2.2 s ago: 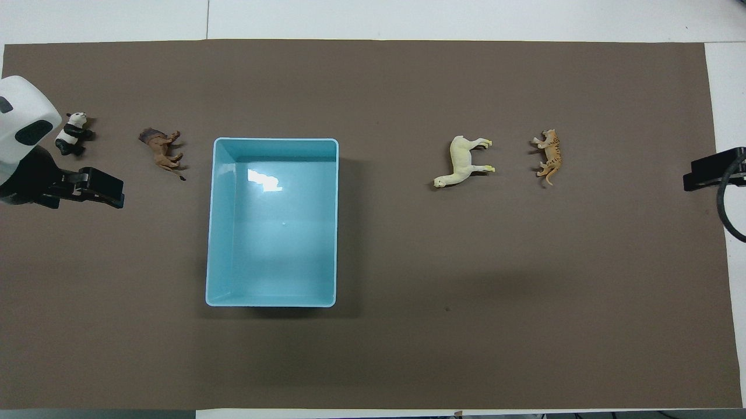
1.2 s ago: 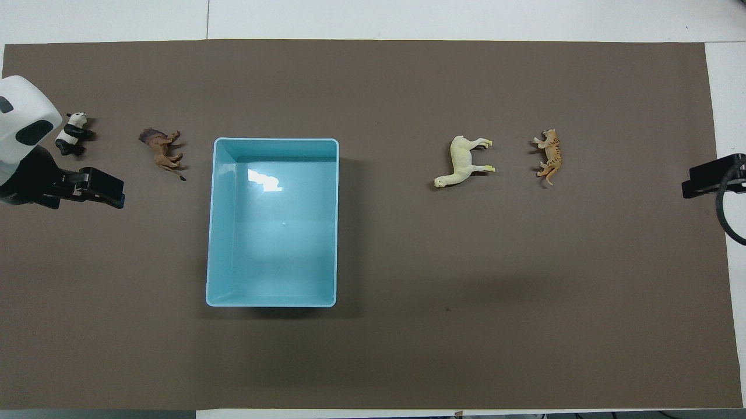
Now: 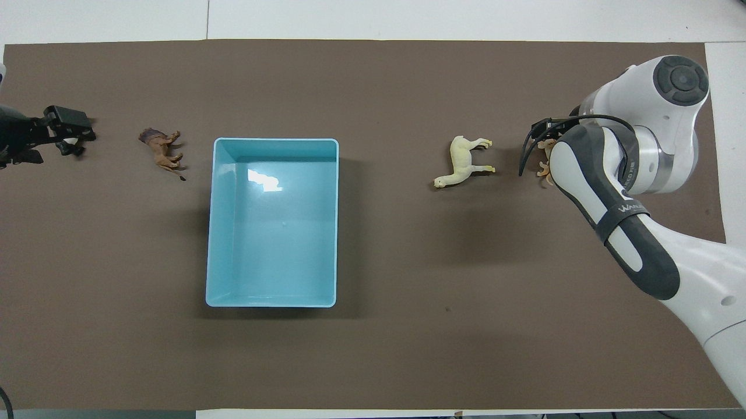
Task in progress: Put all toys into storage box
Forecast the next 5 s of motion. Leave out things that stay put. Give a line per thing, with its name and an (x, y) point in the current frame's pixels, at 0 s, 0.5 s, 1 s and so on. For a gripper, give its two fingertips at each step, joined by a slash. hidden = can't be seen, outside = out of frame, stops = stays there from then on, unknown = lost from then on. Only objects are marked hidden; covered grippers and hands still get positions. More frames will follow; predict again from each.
brown toy lion: (163, 151) (163, 151) (163, 151) (162, 151) (155, 151) (139, 128) (230, 177) (296, 210) hidden hidden (300, 207)
orange toy tiger: (549, 156) (549, 156) (549, 156) (549, 155) (549, 153) (558, 130) (576, 124) (510, 154) hidden hidden (268, 275)
robot's left gripper: (86, 133)/(36, 155) (123, 110)/(104, 148) (148, 119)/(133, 156) (153, 129)/(142, 156) (146, 129)/(138, 147) (147, 108)/(134, 127) (258, 168)/(243, 184) (226, 148)/(190, 181) (85, 127)/(38, 143) (61, 111)/(10, 111) (86, 109)/(41, 111)
robot's right gripper: (578, 138)/(537, 137) (572, 139)/(531, 143) (565, 147)/(526, 153) (549, 149)/(535, 151) (547, 148)/(536, 150) (558, 122)/(547, 124) (597, 111)/(583, 113) (512, 130)/(496, 130) (361, 189)/(346, 189) (298, 218)/(284, 218) (334, 223)/(288, 215)

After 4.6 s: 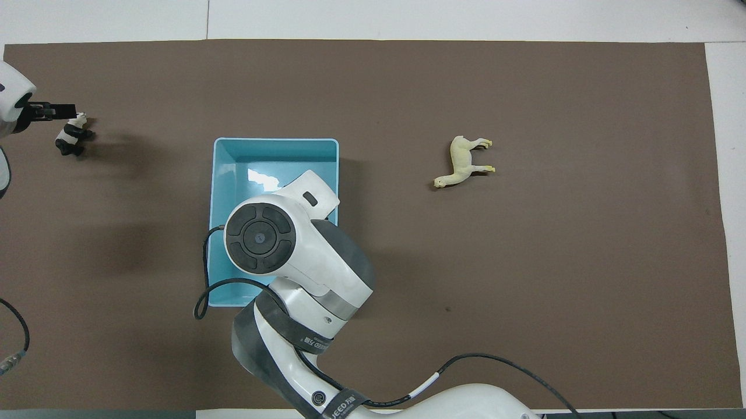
brown toy lion: hidden (300, 207) (300, 207) (300, 207) (300, 207) (300, 207) (300, 207) (305, 202) (308, 199) hidden (312, 192)
black and white toy panda: (73, 134) (73, 134) (73, 134) (74, 136) (74, 135) (95, 136) (209, 188) (271, 229) (272, 235) stops
cream toy llama: (464, 161) (464, 161) hidden hidden (464, 161) (464, 161) (464, 161) (465, 161) (423, 155) (310, 192) (288, 207)
robot's left gripper: (64, 109)/(14, 109) (87, 109)/(43, 111) (92, 116)/(56, 118) (90, 116)/(67, 117) (82, 115)/(64, 116) (106, 108)/(87, 112) (225, 165)/(206, 175) (268, 189)/(240, 206) (165, 171)/(108, 193) (118, 215)/(53, 224) (114, 207)/(50, 215)
robot's right gripper: (298, 221)/(283, 220) (345, 215)/(297, 204) (466, 134)/(416, 130) (489, 142)/(446, 138) (486, 154)/(445, 150) (488, 158)/(448, 156) (487, 157)/(450, 154) (476, 159)/(452, 158) (444, 155)/(425, 152) (302, 183)/(280, 181) (315, 207)/(268, 191)

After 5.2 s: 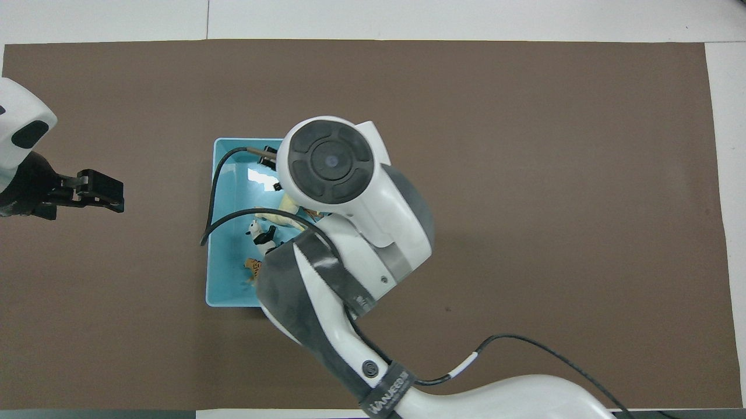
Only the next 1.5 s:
robot's left gripper: (116, 204)/(52, 211) (106, 210)/(41, 214) (104, 210)/(40, 214) (106, 195)/(43, 199)
robot's right gripper: (334, 185)/(285, 164) (547, 83)/(494, 77) (631, 110)/(576, 106) (713, 144)/(653, 139)

